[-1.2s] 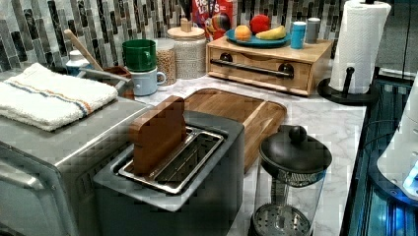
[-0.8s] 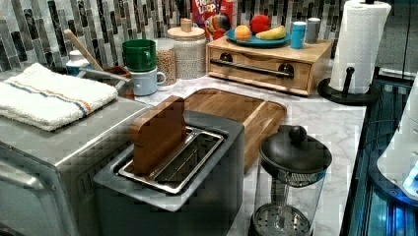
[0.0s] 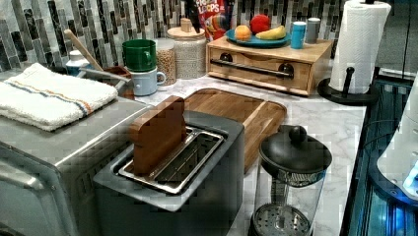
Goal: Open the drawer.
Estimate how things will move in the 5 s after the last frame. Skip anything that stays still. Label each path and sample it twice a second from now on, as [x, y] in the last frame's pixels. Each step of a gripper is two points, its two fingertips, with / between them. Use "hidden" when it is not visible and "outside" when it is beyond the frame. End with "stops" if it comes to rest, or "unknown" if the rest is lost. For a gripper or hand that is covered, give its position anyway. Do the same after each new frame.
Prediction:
black robot gripper: [197, 28]/[227, 18] [207, 37]/[229, 28] [216, 38]/[233, 28] [223, 39]/[236, 29] [226, 44]/[239, 33] [229, 60]/[241, 50] [231, 70]/[244, 59] [232, 75]/[245, 64] [233, 81]/[247, 70] stops

